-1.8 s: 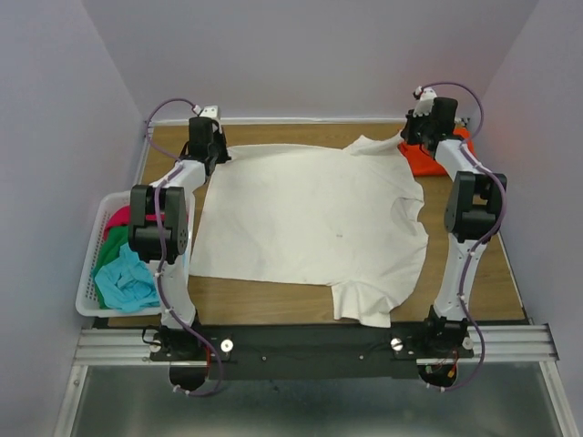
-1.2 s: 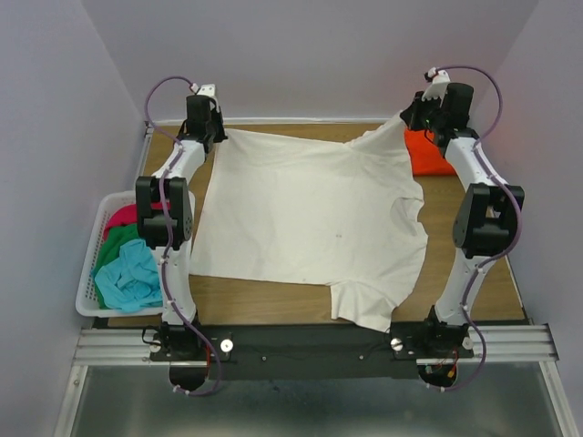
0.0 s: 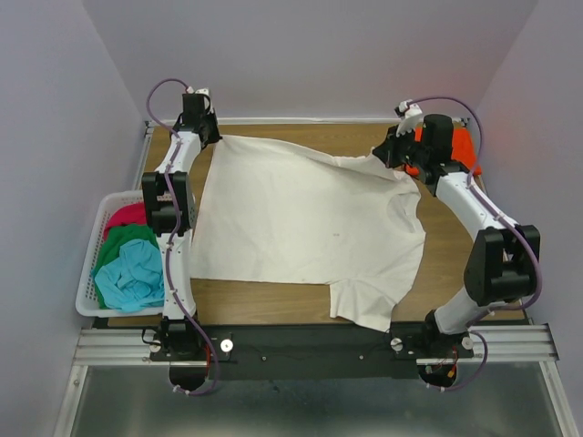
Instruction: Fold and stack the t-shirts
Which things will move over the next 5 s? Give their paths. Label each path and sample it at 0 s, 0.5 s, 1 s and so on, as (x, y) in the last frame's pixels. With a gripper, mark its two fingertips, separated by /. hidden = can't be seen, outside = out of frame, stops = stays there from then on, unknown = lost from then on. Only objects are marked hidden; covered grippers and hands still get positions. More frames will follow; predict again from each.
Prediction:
white t-shirt: (312, 220) (312, 223) (312, 226) (312, 229) stops
robot's left gripper: (215, 138)/(215, 138) (213, 152)/(213, 152) (209, 146)/(209, 146) (207, 158)/(207, 158) (205, 160)/(205, 160) (191, 138)/(199, 137) (178, 123)/(188, 121) (182, 154)/(193, 153) (186, 172)/(198, 172) stops
robot's right gripper: (374, 151)/(374, 151) (380, 155)/(380, 155) (386, 158)/(386, 158) (390, 157)/(390, 157) (391, 157)/(391, 157) (391, 164)/(391, 164) (388, 178)/(388, 178) (372, 213)/(383, 204) (357, 189)/(366, 185) (358, 193)/(361, 192) (354, 195)/(354, 195)

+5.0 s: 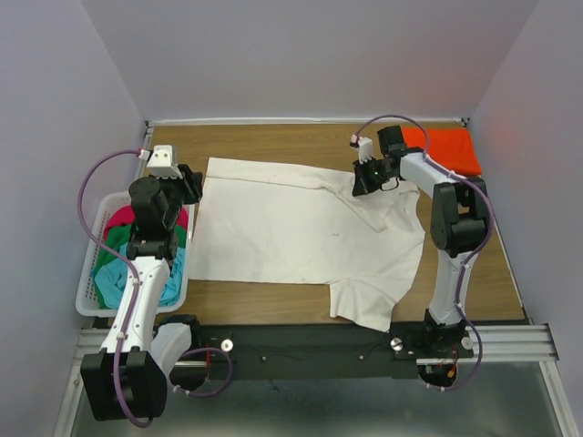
white t-shirt: (312, 232) (312, 232) (312, 232) (312, 232) (312, 232) (325, 224) (337, 216) (348, 208) stops
robot's left gripper: (189, 172)/(200, 172) (190, 172)/(201, 172) (207, 180)/(217, 180) (222, 186)/(230, 187) (246, 170)/(251, 169) (248, 178)/(249, 178) (247, 162)/(249, 162) (216, 152)/(233, 152) (234, 216)/(254, 212) (239, 263)/(252, 252) (241, 260)/(241, 260)
robot's right gripper: (353, 195)/(353, 195) (327, 224)/(330, 221) (389, 179)/(397, 178) (395, 182)/(403, 183) (399, 176)/(399, 176) (411, 155)/(411, 155) (420, 135)/(420, 135) (425, 125)/(436, 125) (407, 181)/(428, 166) (399, 247)/(412, 228) (406, 261)/(413, 238)

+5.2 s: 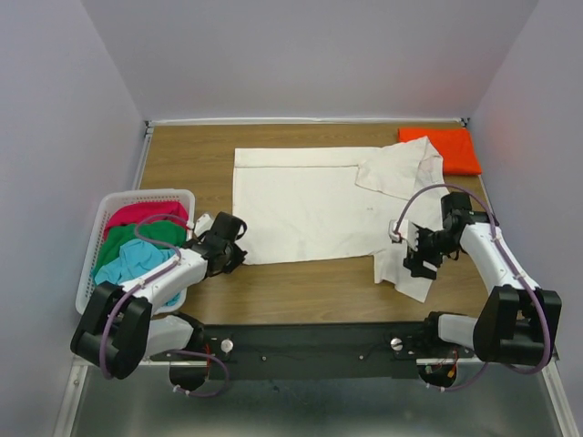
white t-shirt: (348, 208) (347, 208) (347, 206) (344, 202) (341, 195) (337, 188) (335, 183) (335, 180) stops
robot's left gripper: (241, 259)/(241, 259) (242, 253)/(242, 253) (241, 252)/(241, 252) (234, 235)/(234, 235) (226, 207)/(226, 207) (226, 197)/(226, 197) (230, 183)/(230, 183) (231, 178)/(231, 178) (230, 174)/(230, 174) (230, 175)/(230, 175) (227, 172)/(230, 170)
robot's right gripper: (412, 275)/(414, 251) (429, 303)/(421, 282) (423, 276)/(423, 276) (419, 237)/(419, 237) (420, 208)/(420, 208) (425, 183)/(425, 183) (426, 164)/(426, 164) (423, 158)/(423, 158) (422, 152)/(422, 152) (416, 148)/(416, 148) (413, 153)/(416, 151)

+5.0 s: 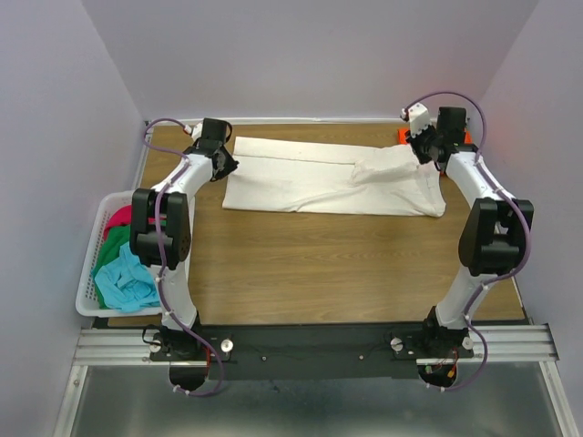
robot's left gripper: (227, 171)/(230, 170) (233, 164)/(237, 163) (233, 185)/(236, 185) (230, 188)/(234, 189) stops
robot's right gripper: (414, 151)/(416, 150) (393, 161)/(404, 153) (363, 174)/(371, 166) (374, 181)/(374, 180) (380, 212)/(384, 206) (369, 184)/(377, 176) (363, 191)/(369, 183) (364, 193)/(366, 190) (365, 177)/(365, 177) (365, 156)/(365, 156) (360, 145)/(360, 145)

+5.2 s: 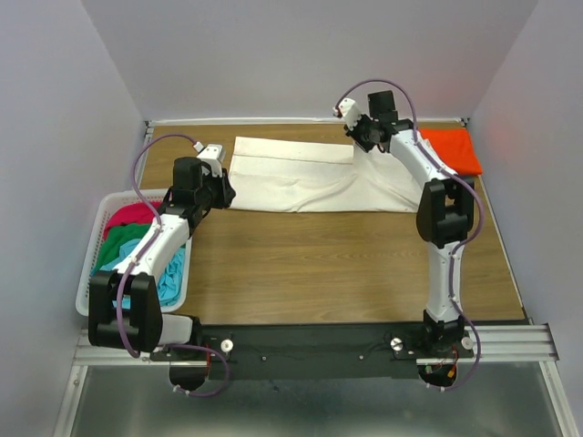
white t-shirt: (334, 177) (334, 177) (334, 177) (334, 177) (334, 177) (334, 177) (335, 177) (335, 178) (335, 178) (335, 178) (336, 196)
robot's left gripper: (231, 192)/(234, 192) (231, 193)/(235, 193) (237, 200)/(240, 201) (246, 207)/(247, 207) (248, 197)/(250, 197) (248, 205)/(248, 205) (246, 205)/(246, 205) (242, 204)/(245, 203) (168, 173)/(197, 167) (144, 181)/(176, 169) (149, 177)/(180, 167)
robot's right gripper: (356, 143)/(356, 143) (355, 153)/(368, 141) (402, 163)/(421, 153) (419, 206)/(434, 203) (420, 208)/(432, 206) (429, 205)/(429, 205) (438, 195)/(444, 195) (418, 182)/(431, 176) (278, 220)/(280, 200) (258, 212)/(261, 199) (269, 229)/(269, 229)

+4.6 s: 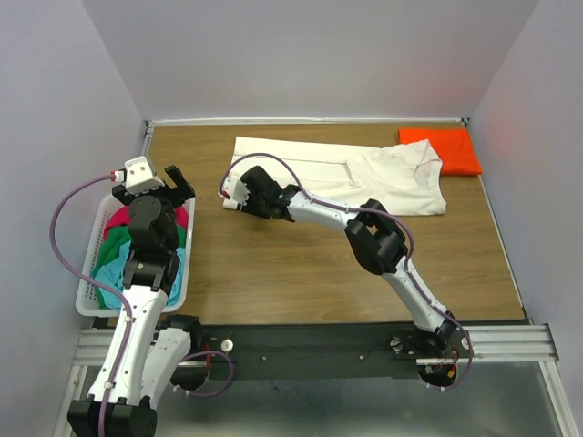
white t-shirt: (335, 178) (336, 199) (318, 241) (315, 247) (315, 247) (314, 247) (300, 241) (266, 227) stops
robot's left gripper: (144, 181)/(176, 169) (151, 176)/(182, 167) (199, 167)/(225, 169) (295, 156)/(310, 162) (327, 183)/(339, 188) (331, 193)/(336, 195) (296, 188)/(296, 188) (253, 141)/(268, 141) (185, 170)/(210, 168) (155, 176)/(183, 170) (154, 178)/(182, 171)
robot's right gripper: (259, 209)/(262, 199) (271, 239)/(271, 239) (308, 305)/(300, 288) (383, 226)/(393, 213) (397, 221)/(409, 212) (397, 221)/(408, 212) (398, 221)/(410, 212) (379, 232)/(388, 224) (313, 255)/(318, 242) (303, 305)/(293, 293) (295, 296)/(293, 292)

